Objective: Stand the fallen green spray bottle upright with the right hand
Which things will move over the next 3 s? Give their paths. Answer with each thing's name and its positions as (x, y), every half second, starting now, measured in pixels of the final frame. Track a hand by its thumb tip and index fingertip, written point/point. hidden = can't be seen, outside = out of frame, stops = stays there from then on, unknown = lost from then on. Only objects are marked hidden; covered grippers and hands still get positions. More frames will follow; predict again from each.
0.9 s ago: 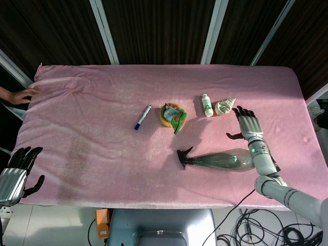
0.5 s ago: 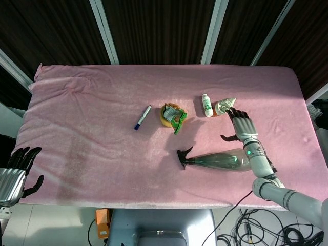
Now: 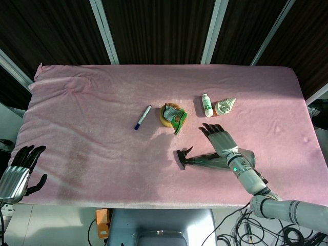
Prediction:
green spray bottle: (220, 160) (220, 160) (216, 157) (209, 151) (202, 145) (200, 145) (195, 146)
right robot hand: (201, 156)/(199, 128) (209, 168)/(207, 147) (202, 165)/(203, 147) (196, 157)/(200, 142) (197, 150)/(201, 135) (199, 149)/(201, 135) (195, 151)/(195, 131)

